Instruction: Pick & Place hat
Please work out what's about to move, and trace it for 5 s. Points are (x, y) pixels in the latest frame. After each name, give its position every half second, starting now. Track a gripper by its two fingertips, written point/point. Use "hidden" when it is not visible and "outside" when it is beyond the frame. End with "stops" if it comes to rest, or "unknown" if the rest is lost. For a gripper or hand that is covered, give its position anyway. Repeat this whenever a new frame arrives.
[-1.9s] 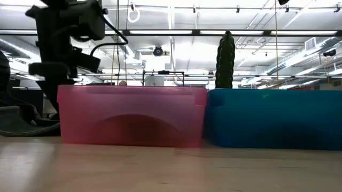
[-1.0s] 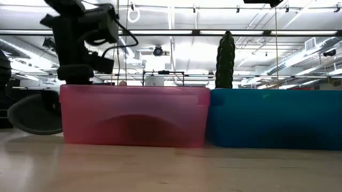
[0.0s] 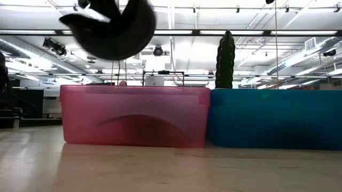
dark gray baseball cap: (111, 30) hidden hidden hidden hidden hidden hidden hidden hidden hidden (246, 20)
robot's left gripper: (123, 24)/(124, 23) outside outside outside outside outside outside outside outside outside outside

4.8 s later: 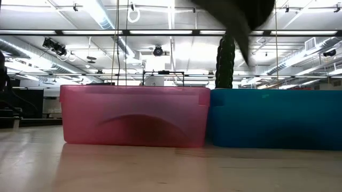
dark gray baseball cap: (240, 12) (254, 33) (267, 54) (271, 57) (274, 52) (265, 58) (252, 66) (244, 75) (244, 85) (244, 96) hidden
robot's right gripper: outside outside (274, 27)/(273, 28) (268, 35)/(267, 35) (274, 26)/(273, 25) (286, 5)/(285, 5) (249, 31)/(247, 31) (242, 70)/(241, 70) (235, 106)/(234, 106) (233, 112)/(229, 110) (241, 78)/(236, 79)

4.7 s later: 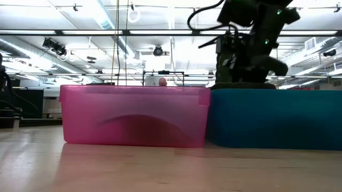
robot's right gripper: (234, 102)/(229, 99) (252, 65)/(245, 70) (254, 72)/(253, 72) (257, 114)/(257, 114) (256, 91)/(255, 91) (253, 29)/(252, 30) outside outside outside outside outside

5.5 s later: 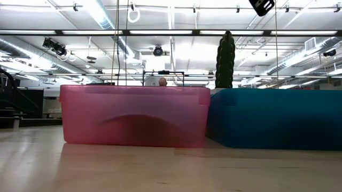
black fabric hat: hidden hidden hidden hidden hidden hidden (92, 19) (105, 20) (125, 21) (139, 22) (158, 24)
robot's right gripper: outside outside outside outside outside outside outside outside outside outside/(140, 10) (149, 12)/(149, 12)

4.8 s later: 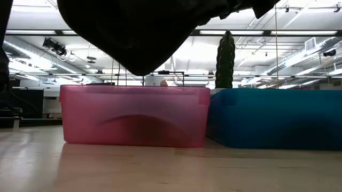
black fabric hat: (136, 24) (191, 24) (236, 42) (248, 64) (253, 77) (259, 84) (257, 92) (256, 93) (257, 89) stops
robot's left gripper: outside outside outside outside outside outside outside outside outside (118, 35)/(124, 37) (130, 65)/(135, 65)
robot's right gripper: (145, 11)/(144, 13) (181, 15)/(181, 15) (234, 33)/(234, 33) (240, 75)/(240, 75) (234, 63)/(234, 63) (245, 77)/(245, 77) (249, 107)/(249, 107) (249, 107)/(248, 108) (248, 77)/(245, 81) (232, 48)/(229, 54) (231, 59)/(229, 61)

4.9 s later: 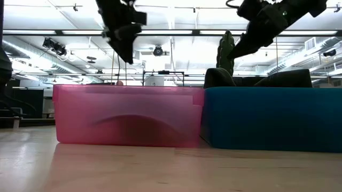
dark blue-gray sock: hidden hidden hidden hidden hidden (165, 69) (142, 16) hidden hidden (156, 3) (178, 2)
robot's left gripper: (126, 60)/(130, 62) (127, 99)/(133, 98) (117, 104)/(125, 102) (117, 113)/(124, 111) (127, 111)/(128, 111) (147, 66)/(148, 66) outside outside outside outside outside
robot's right gripper: (229, 55)/(227, 58) (238, 79)/(236, 79) (238, 81)/(237, 82) (238, 81)/(236, 82) (236, 80)/(235, 80) (233, 76)/(232, 77) (212, 24)/(210, 24) outside outside outside outside

